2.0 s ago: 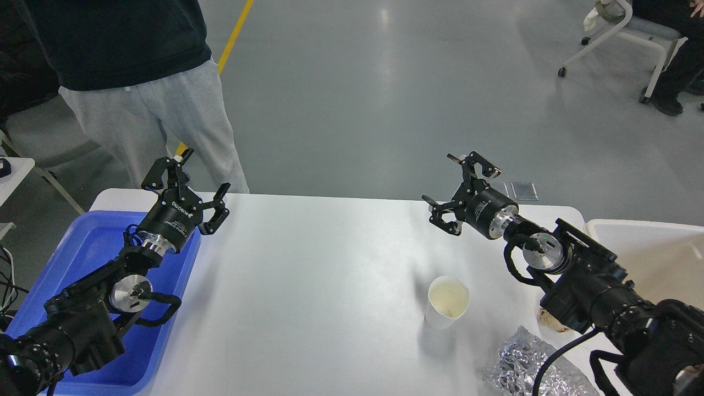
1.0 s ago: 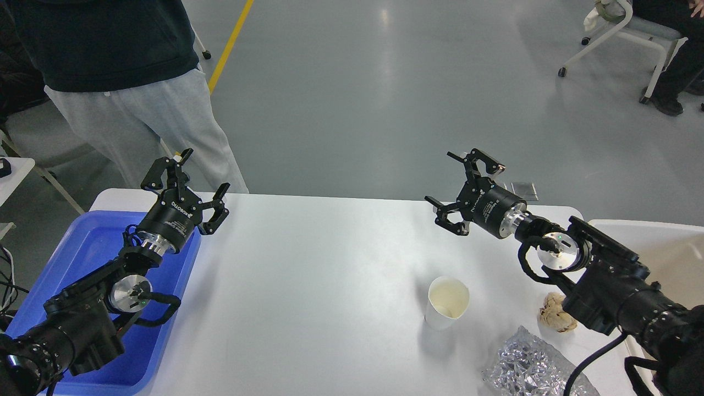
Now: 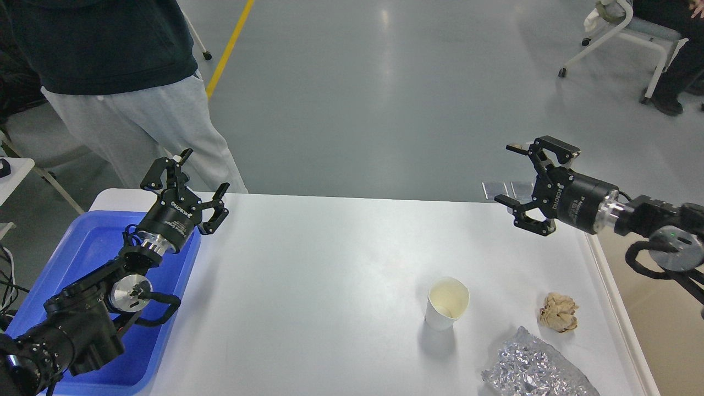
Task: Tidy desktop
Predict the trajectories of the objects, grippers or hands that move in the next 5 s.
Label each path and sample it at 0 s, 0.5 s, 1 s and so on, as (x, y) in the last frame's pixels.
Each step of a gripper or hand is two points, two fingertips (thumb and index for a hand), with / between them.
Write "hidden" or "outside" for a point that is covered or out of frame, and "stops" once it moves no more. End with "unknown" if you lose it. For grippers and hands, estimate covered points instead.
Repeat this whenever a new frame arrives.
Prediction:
white paper cup: (445, 303) (445, 303) (445, 303) (445, 303) (445, 303) (445, 303) (445, 303) (445, 303) (446, 302) (449, 300) (456, 290)
robot's right gripper: (515, 143)/(503, 189) (543, 193)/(547, 235) (558, 229)/(581, 257) (532, 221)/(555, 246) (460, 229)/(488, 249) (440, 261)/(476, 270) (437, 271)/(473, 277) (429, 276)/(463, 282) (438, 282)/(465, 286) (455, 287)/(455, 287) (461, 281)/(461, 281)

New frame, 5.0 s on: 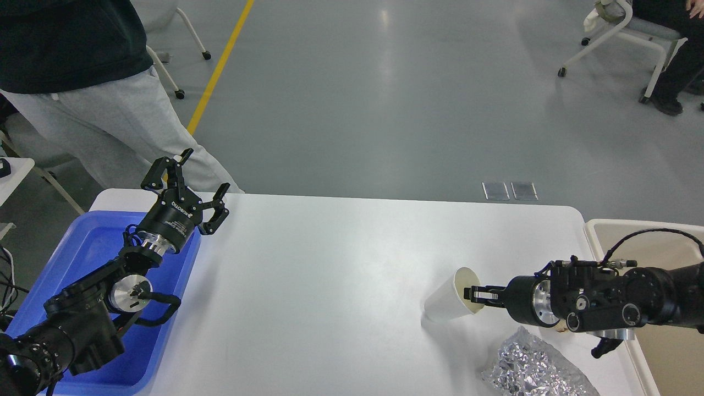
white paper cup: (453, 295) (486, 241) (541, 174) (663, 120) hidden (696, 231) (692, 241) (694, 270) (690, 303) hidden hidden
human hand on the right: (686, 8)/(689, 17) (680, 12)/(683, 21) (675, 15)/(679, 24) (674, 15)/(678, 24) (673, 15)/(675, 23) (660, 21)/(663, 29) (656, 22)/(660, 28) stops
robot's right gripper: (461, 282)/(461, 282) (480, 243)/(480, 243) (556, 164)/(556, 164) (697, 115)/(697, 115) outside outside outside outside outside outside/(685, 343) (692, 226)/(660, 261)

